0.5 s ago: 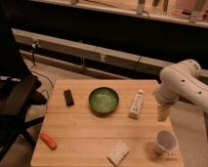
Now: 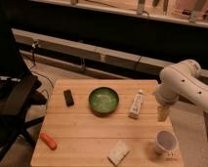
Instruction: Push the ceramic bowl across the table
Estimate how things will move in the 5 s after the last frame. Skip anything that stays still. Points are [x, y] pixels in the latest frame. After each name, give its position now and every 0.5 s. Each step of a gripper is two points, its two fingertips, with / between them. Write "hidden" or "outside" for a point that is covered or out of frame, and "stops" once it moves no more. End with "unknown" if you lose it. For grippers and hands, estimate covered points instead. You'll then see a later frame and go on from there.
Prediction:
robot's right gripper: [160, 121]/[154, 97] [160, 121]/[154, 97] [160, 121]/[154, 97] [160, 121]/[154, 97] [158, 118]/[152, 95] [157, 117]/[151, 94] [155, 116]/[149, 93] [152, 114]/[146, 92] [149, 113]/[143, 91] [146, 112]/[140, 90] [144, 112]/[137, 90]

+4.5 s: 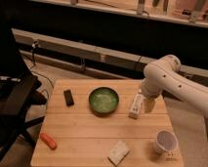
robot's right gripper: [146, 112]/[140, 90] [144, 112]/[137, 90] [142, 111]/[135, 89] [140, 110]/[133, 89] [138, 110]/[131, 88] [137, 109]/[130, 88] [135, 109]/[129, 88] [134, 108]/[127, 87] [133, 108]/[127, 87] [132, 107]/[126, 87] [132, 107]/[125, 87]

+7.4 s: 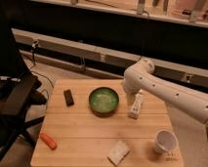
robot's right gripper: [128, 105]/[122, 86] [128, 105]/[121, 86] [127, 104]/[121, 87] [123, 103]/[121, 97] [122, 103]/[121, 102] [121, 101]/[120, 100] [120, 102]/[120, 101] [119, 102]/[119, 101] [119, 102]/[119, 101] [122, 103]/[122, 102] [121, 105]/[121, 104]

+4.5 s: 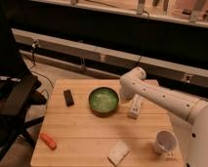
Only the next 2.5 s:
green ceramic bowl: [104, 101] [104, 101] [102, 101] [100, 101] [97, 100] [94, 100]
robot's right gripper: [122, 103]/[122, 102] [121, 105]/[121, 104] [119, 103]/[119, 102] [117, 104]/[116, 103] [113, 104]/[113, 103] [112, 103]/[111, 102]

